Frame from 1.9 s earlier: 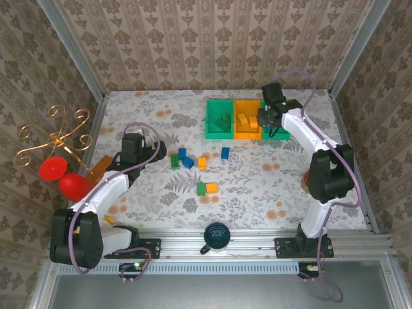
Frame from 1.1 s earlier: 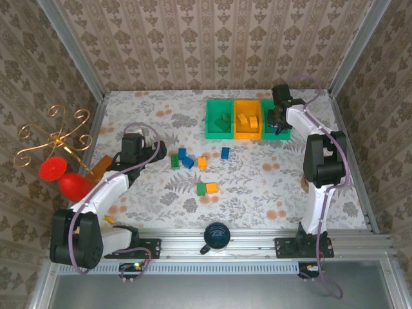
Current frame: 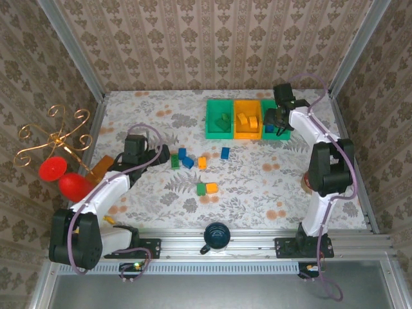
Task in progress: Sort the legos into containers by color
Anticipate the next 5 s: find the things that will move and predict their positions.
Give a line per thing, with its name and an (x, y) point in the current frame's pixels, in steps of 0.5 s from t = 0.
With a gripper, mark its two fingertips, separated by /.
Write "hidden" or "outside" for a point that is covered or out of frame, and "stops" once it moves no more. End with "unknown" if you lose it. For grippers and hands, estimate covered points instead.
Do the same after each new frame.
long green lego brick: (175, 162) hidden hidden hidden hidden hidden hidden (218, 126) (218, 128) stops
robot's left gripper: (143, 155)/(164, 150) (155, 164)/(175, 163) (164, 163)/(180, 162) (169, 162)/(178, 162) (170, 156)/(175, 156) (188, 121)/(194, 122) (212, 112)/(217, 113) (215, 112)/(224, 114) (207, 111)/(221, 114) (169, 127)/(190, 126) (156, 143)/(176, 139)
robot's right gripper: (269, 121)/(285, 124) (252, 136)/(274, 138) (245, 146)/(268, 149) (246, 145)/(269, 148) (246, 144)/(270, 147) (255, 140)/(278, 146) (257, 142)/(281, 148) (255, 144)/(279, 149) (245, 149)/(267, 152) (228, 148)/(245, 151) (219, 150)/(234, 151)

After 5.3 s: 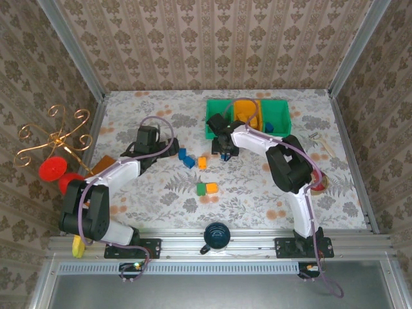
blue lego brick: (225, 153) (225, 153) (225, 153) hidden hidden hidden (271, 121) (272, 121) hidden hidden hidden
robot's left gripper: (153, 147)/(174, 144) (153, 148)/(174, 144) (154, 148)/(174, 145) (154, 148)/(174, 145) (154, 149)/(174, 145) (154, 148)/(174, 145) (152, 148)/(173, 144) (150, 148)/(172, 145) (149, 148)/(170, 144) (145, 151)/(166, 147) (144, 152)/(165, 147)
robot's right gripper: (218, 151)/(231, 152) (221, 154)/(229, 154) (222, 154)/(228, 154) (238, 141)/(244, 142) (264, 133)/(271, 134) (273, 123)/(280, 125) (272, 119)/(279, 120) (271, 119)/(282, 120) (271, 120)/(286, 122) (242, 126)/(260, 127) (212, 140)/(230, 137)

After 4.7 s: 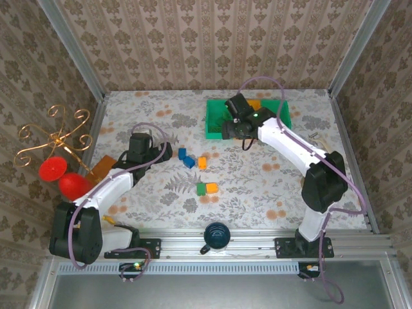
blue lego brick: (182, 154) (182, 154) (182, 154) (182, 154) (182, 154) (183, 154) (184, 154) (184, 145) hidden hidden (276, 121)
robot's left gripper: (145, 152)/(166, 147) (144, 152)/(165, 147) (143, 153)/(164, 148) (142, 153)/(163, 148) (142, 153)/(163, 148) (142, 154)/(163, 148) (141, 154)/(162, 148) (139, 156)/(160, 149) (134, 158)/(154, 150) (133, 158)/(153, 149) (132, 156)/(152, 147)
robot's right gripper: (229, 132)/(247, 131) (203, 141)/(222, 138) (188, 145)/(206, 141) (179, 151)/(196, 145) (179, 155)/(191, 151) (179, 155)/(187, 153) (180, 154)/(186, 152) (184, 135)/(190, 134) (220, 128)/(227, 127) (262, 124)/(270, 125) (274, 118)/(281, 120)

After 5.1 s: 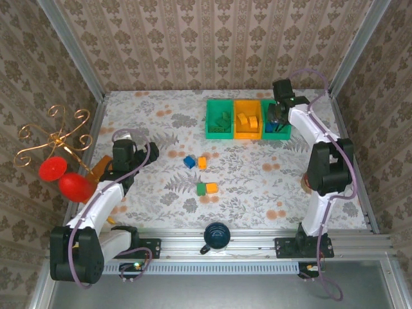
robot's left gripper: (132, 156)/(152, 147) (139, 155)/(159, 148) (152, 158)/(173, 158) (174, 166)/(195, 172) (185, 179)/(205, 188) (187, 181)/(206, 191) (189, 182)/(204, 190) (188, 183)/(201, 189) (189, 184)/(201, 190) (190, 185)/(196, 187) (189, 177)/(196, 180)
robot's right gripper: (274, 117)/(281, 118) (274, 115)/(282, 116) (273, 116)/(285, 117) (271, 125)/(288, 128) (266, 135)/(289, 139) stops

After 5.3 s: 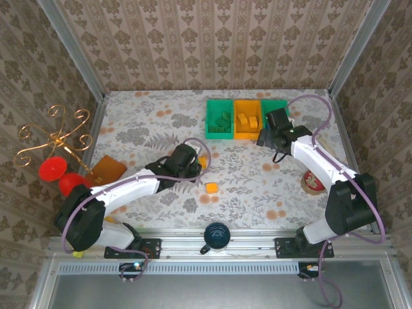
robot's left gripper: (190, 164)/(197, 167) (198, 142)/(205, 144) (206, 125)/(212, 128) (211, 116)/(217, 118) (215, 113)/(221, 115) (216, 111)/(225, 115) (206, 110)/(222, 116) (173, 125)/(195, 128) (159, 148)/(181, 148) (155, 154)/(178, 153) (154, 154)/(176, 152)
robot's right gripper: (265, 140)/(288, 147) (258, 146)/(281, 152) (255, 153)/(278, 158) (252, 156)/(275, 162) (251, 156)/(274, 162) (244, 158)/(267, 164) (233, 162)/(256, 165) (215, 157)/(235, 157) (200, 157)/(216, 156) (199, 161)/(212, 160) (200, 165)/(211, 164)

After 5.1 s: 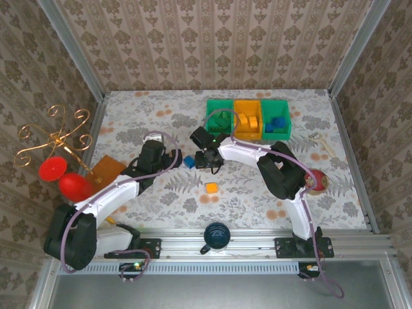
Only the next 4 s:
orange lego brick: (202, 163) hidden hidden hidden hidden hidden hidden hidden (245, 124)
robot's right gripper: (201, 165)/(211, 164) (202, 163)/(212, 162) (213, 156)/(219, 155) (238, 125)/(245, 125) (246, 117)/(252, 117) (245, 118)/(255, 118) (240, 117)/(253, 118) (224, 142)/(241, 141) (211, 172)/(233, 168)

